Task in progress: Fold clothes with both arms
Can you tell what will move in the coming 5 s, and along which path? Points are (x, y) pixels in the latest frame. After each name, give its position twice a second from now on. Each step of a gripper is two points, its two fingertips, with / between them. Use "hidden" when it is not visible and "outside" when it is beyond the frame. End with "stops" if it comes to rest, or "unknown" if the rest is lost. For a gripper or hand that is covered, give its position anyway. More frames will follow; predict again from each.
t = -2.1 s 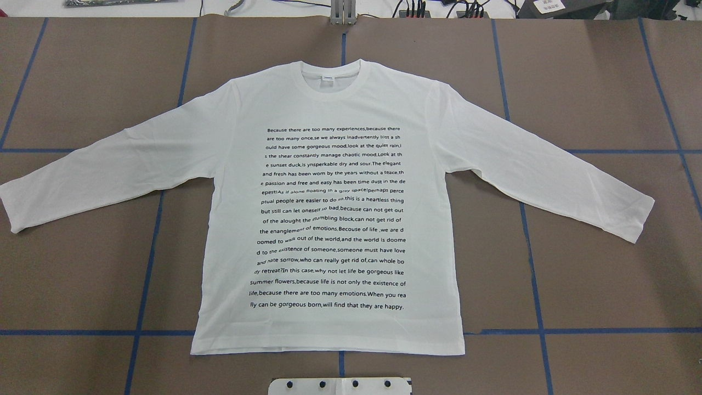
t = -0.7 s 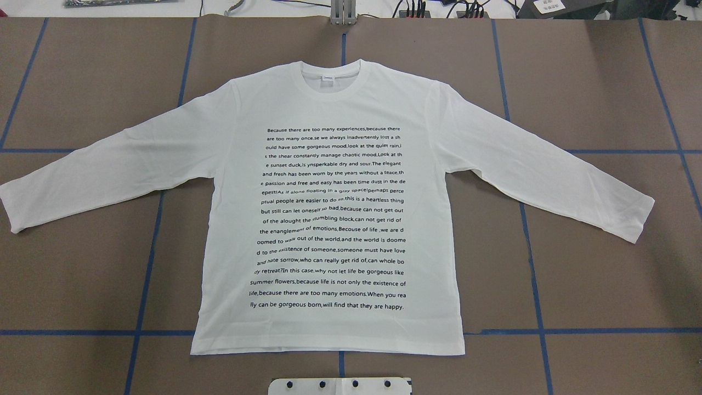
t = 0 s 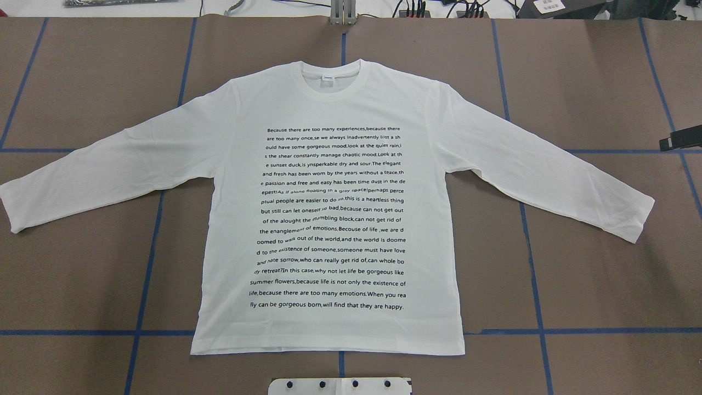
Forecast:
white long-sleeve printed shirt: (328, 202) (328, 202) (328, 202) (328, 202) (328, 202) (328, 202) (328, 202) (326, 201) (323, 201) (317, 200) (309, 201)
robot's right gripper: (660, 148)/(701, 145) (615, 189)/(656, 195) (622, 210)/(660, 217) (624, 217)/(660, 223) (623, 222)/(656, 227) (624, 222)/(648, 227) (627, 222)/(629, 223) (615, 201)/(616, 201) (574, 130)/(575, 130) (488, 67)/(489, 67) (379, 53)/(380, 53)

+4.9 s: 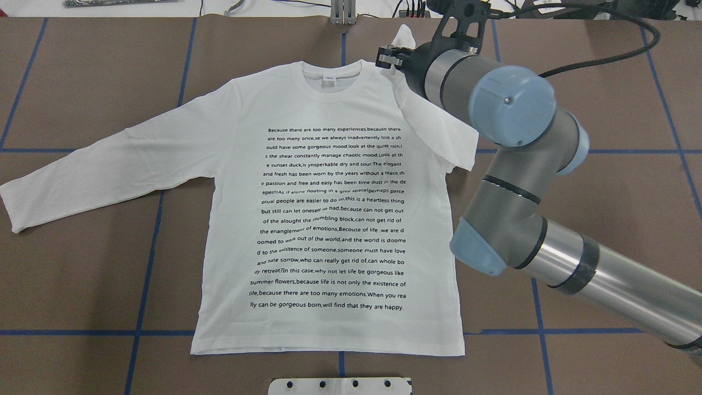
robot's right gripper: (391, 51)/(392, 52) (314, 84)/(316, 85) (284, 109)/(285, 109) (272, 124)/(274, 124) (266, 140)/(267, 140) (245, 150)/(265, 149) (233, 148)/(279, 147) (281, 98)/(327, 100) (381, 45)/(428, 42) (521, 44)/(567, 38) (556, 57)/(603, 51)

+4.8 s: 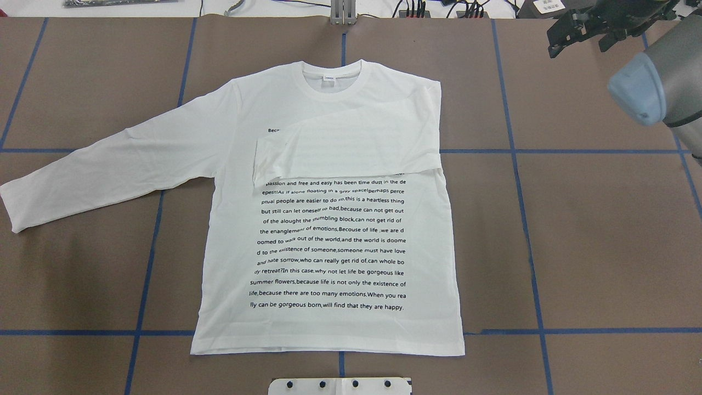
white long-sleeve printed shirt: (304, 206) (304, 206) (304, 206) (304, 206) (304, 206) (306, 206) (310, 206) (317, 206) (324, 208) (328, 211) (330, 212)
robot's left gripper: outside outside/(11, 217) outside/(28, 228) (15, 222)/(30, 230) (18, 223)/(30, 229) (29, 214)/(29, 214) (64, 177)/(64, 177) (145, 107)/(145, 107) (262, 72)/(262, 72) (338, 93)/(339, 92) (377, 134)/(378, 134)
robot's right gripper: (551, 54)/(598, 48) (559, 59)/(606, 53) stops

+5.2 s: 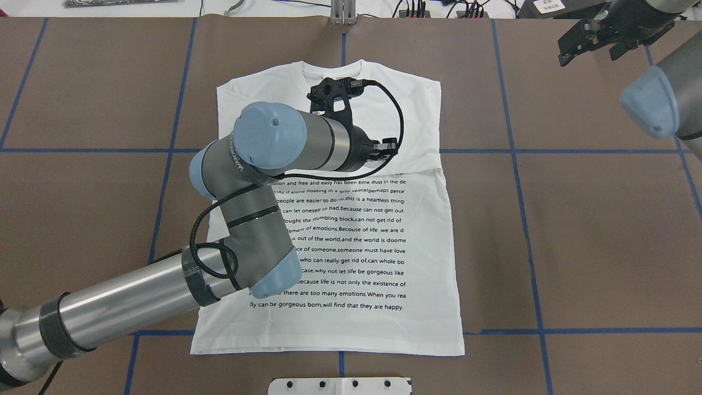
robot's left gripper: (387, 154)/(387, 154) (399, 186)/(400, 185) (377, 179)/(410, 179) (327, 141)/(365, 145) (229, 104)/(264, 116) (182, 95)/(214, 113) stops
robot's right gripper: (562, 62)/(609, 56) (562, 62)/(609, 56) (555, 62)/(602, 57) (522, 71)/(568, 66) (440, 92)/(484, 90) (369, 109)/(410, 109) (336, 138)/(375, 138) (333, 161)/(370, 160) (343, 171)/(380, 168) (371, 170)/(406, 159) (421, 147)/(453, 126)

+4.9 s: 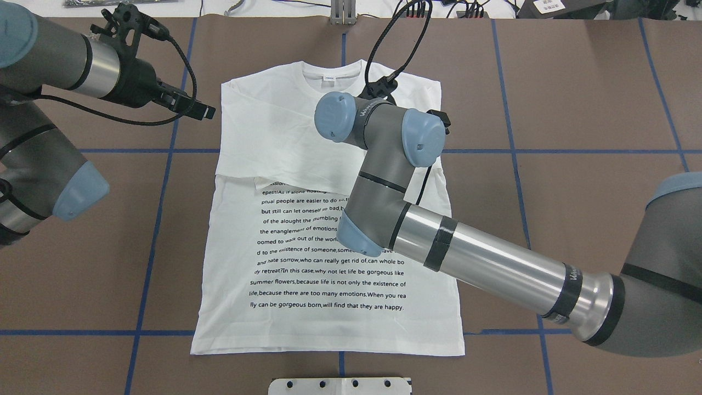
robot's left gripper: (181, 95)/(213, 113) (182, 95)/(214, 113) (182, 96)/(214, 113) (182, 96)/(214, 113) (182, 96)/(214, 113) (183, 96)/(215, 113) (183, 97)/(215, 113) (183, 97)/(216, 112) (183, 97)/(216, 112) (180, 101)/(213, 117) (180, 153)/(216, 162)
robot's right gripper: (414, 150)/(446, 130) (436, 131)/(469, 109) (382, 138)/(419, 129) (360, 161)/(393, 156) (367, 171)/(389, 168) (379, 175)/(390, 173) (397, 162)/(397, 162) (418, 157)/(421, 156) (395, 147)/(429, 138) (406, 146)/(451, 138) (443, 162)/(491, 159)

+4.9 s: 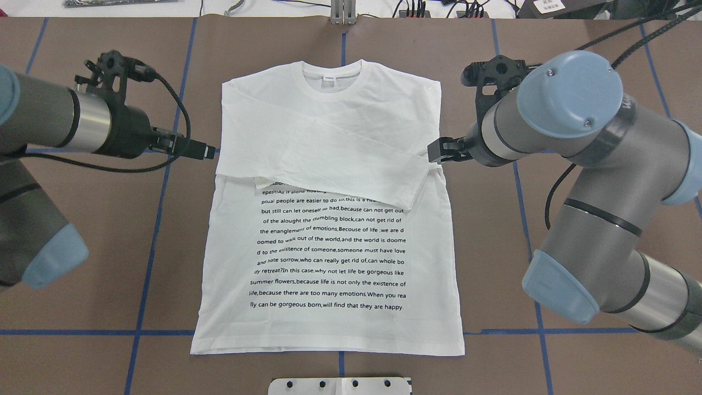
robot's left gripper: (178, 141)/(213, 152) (178, 222)/(217, 227) (179, 278)/(219, 278) (188, 324)/(228, 320) (184, 345)/(225, 341) (191, 346)/(218, 343) (193, 346)/(214, 344) (208, 343)/(208, 343) (220, 343)/(220, 343) stops
robot's right gripper: (439, 159)/(487, 156) (456, 203)/(506, 205) (462, 256)/(510, 259) (473, 278)/(520, 282) (472, 282)/(519, 285) (472, 282)/(519, 285) (471, 283)/(518, 286) (463, 297)/(509, 301) (453, 324)/(488, 331) (450, 335)/(480, 341) (452, 340)/(476, 344)

